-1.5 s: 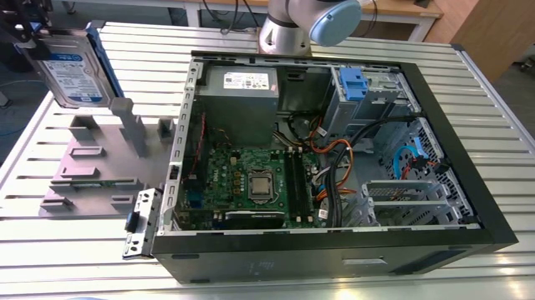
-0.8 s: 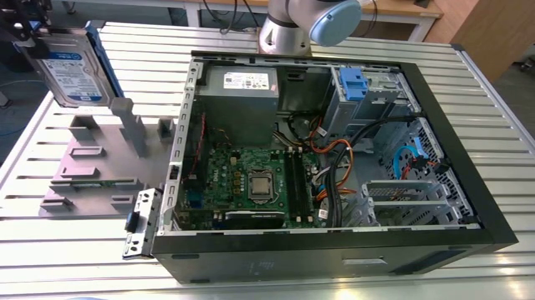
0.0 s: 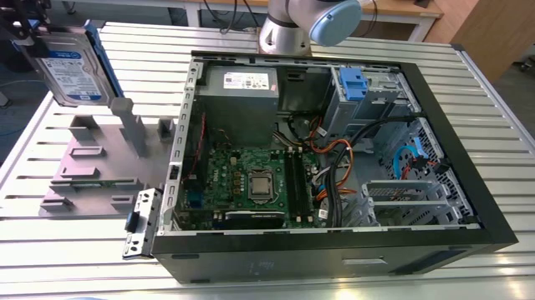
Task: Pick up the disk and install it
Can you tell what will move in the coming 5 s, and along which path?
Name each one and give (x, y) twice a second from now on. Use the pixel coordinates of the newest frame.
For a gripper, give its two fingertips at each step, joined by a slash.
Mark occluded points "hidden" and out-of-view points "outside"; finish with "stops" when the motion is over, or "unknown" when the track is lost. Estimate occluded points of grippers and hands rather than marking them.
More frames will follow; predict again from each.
gripper: (51, 46)/(43, 56) (51, 45)/(42, 56) (50, 44)/(42, 55) (50, 43)/(41, 54) (49, 42)/(41, 53) (49, 42)/(40, 52) (48, 41)/(39, 52) (47, 40)/(39, 51) stops

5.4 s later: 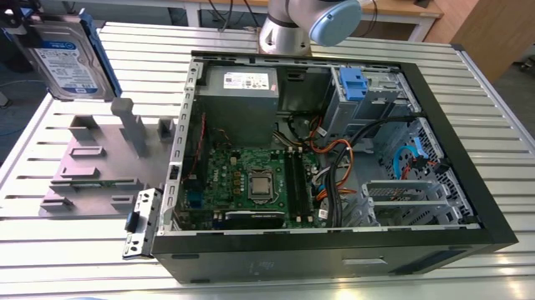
gripper: (45, 36)/(36, 47) (44, 35)/(36, 46) (44, 34)/(35, 45) (44, 34)/(35, 44) (43, 33)/(34, 44) (43, 32)/(34, 43) (42, 31)/(33, 42) (41, 30)/(32, 41) stops

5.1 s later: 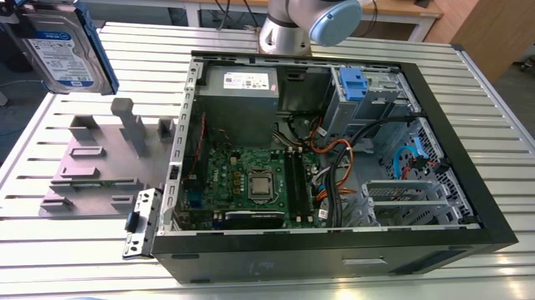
gripper: (39, 26)/(30, 37) (38, 25)/(29, 36) (38, 24)/(28, 35) (37, 23)/(28, 34) (37, 22)/(27, 33) (36, 21)/(26, 32) (35, 20)/(25, 31) (34, 19)/(25, 30) stops

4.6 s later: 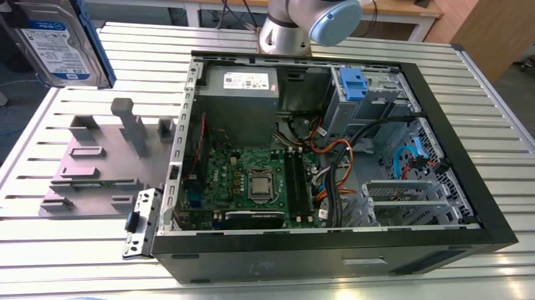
gripper: (33, 17)/(23, 27) (32, 15)/(22, 26) (31, 14)/(21, 24) (31, 13)/(20, 23) (30, 12)/(20, 22) (29, 10)/(19, 21) (29, 10)/(18, 20) (28, 9)/(18, 19) (27, 8)/(17, 18) stops

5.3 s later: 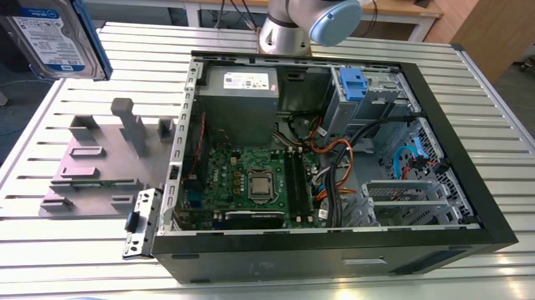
gripper: (25, 4)/(15, 15) (24, 2)/(13, 13) (24, 2)/(13, 12) (23, 1)/(13, 11) (23, 0)/(12, 10) outside/(11, 10) outside/(10, 8) outside/(9, 7) outside/(9, 6) outside/(7, 3) outside/(6, 2)

